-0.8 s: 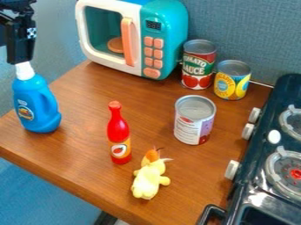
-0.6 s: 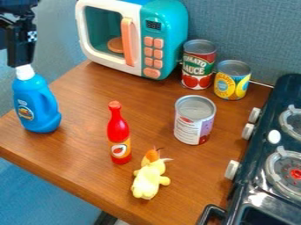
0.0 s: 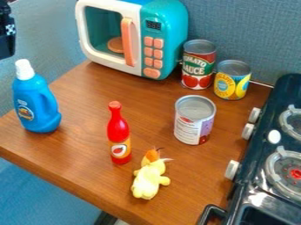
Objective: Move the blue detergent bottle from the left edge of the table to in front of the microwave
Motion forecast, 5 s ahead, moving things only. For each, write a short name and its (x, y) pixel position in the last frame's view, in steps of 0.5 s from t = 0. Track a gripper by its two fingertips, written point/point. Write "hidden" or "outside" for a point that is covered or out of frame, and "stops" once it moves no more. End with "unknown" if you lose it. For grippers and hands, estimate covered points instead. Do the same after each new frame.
blue detergent bottle: (35, 100) (35, 100) (34, 100) (34, 100) (34, 100) (34, 100) (48, 78) (74, 67) (85, 68) (91, 70) (95, 70)
black robot gripper: (0, 43)/(2, 57) (0, 50)/(19, 62) (1, 55)/(22, 67) (2, 61)/(26, 72) (7, 67)/(32, 76) (12, 71)/(30, 76) (29, 49)/(45, 53) (57, 39)/(72, 43) (69, 42)/(85, 46) (75, 46)/(95, 50) (78, 40)/(99, 45)

